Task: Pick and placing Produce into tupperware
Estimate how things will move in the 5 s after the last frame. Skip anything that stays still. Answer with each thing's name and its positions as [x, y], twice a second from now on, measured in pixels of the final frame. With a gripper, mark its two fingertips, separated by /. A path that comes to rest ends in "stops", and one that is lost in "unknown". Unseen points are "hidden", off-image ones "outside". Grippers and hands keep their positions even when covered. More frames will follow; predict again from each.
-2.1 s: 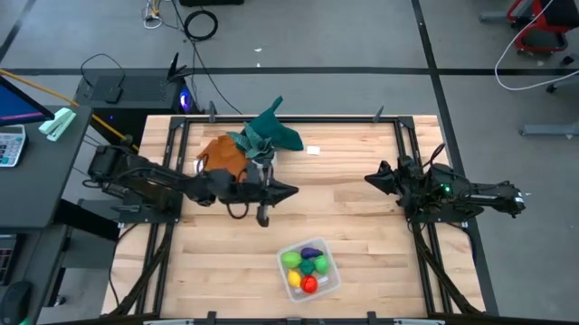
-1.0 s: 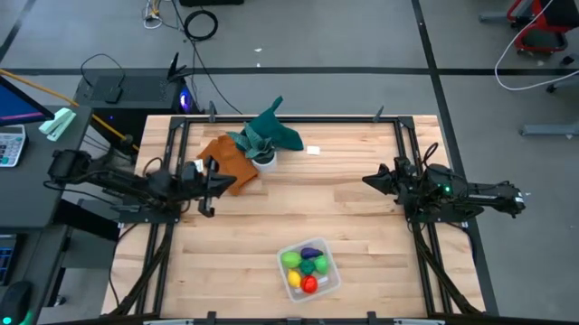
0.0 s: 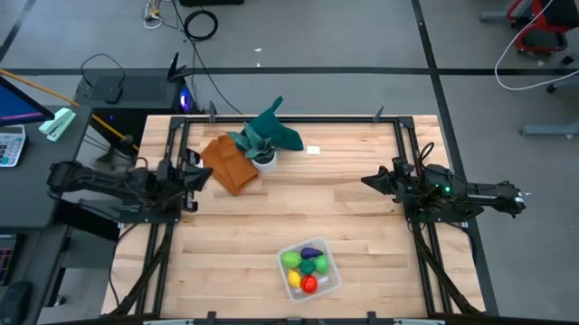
robot's left gripper: [213, 168]/[213, 169] [210, 172]/[210, 172] [213, 176]/[213, 176] [214, 175]/[214, 176] [216, 179]/[216, 180] [219, 181]/[219, 181] [220, 182]/[220, 182] [220, 178]/[220, 178] stops

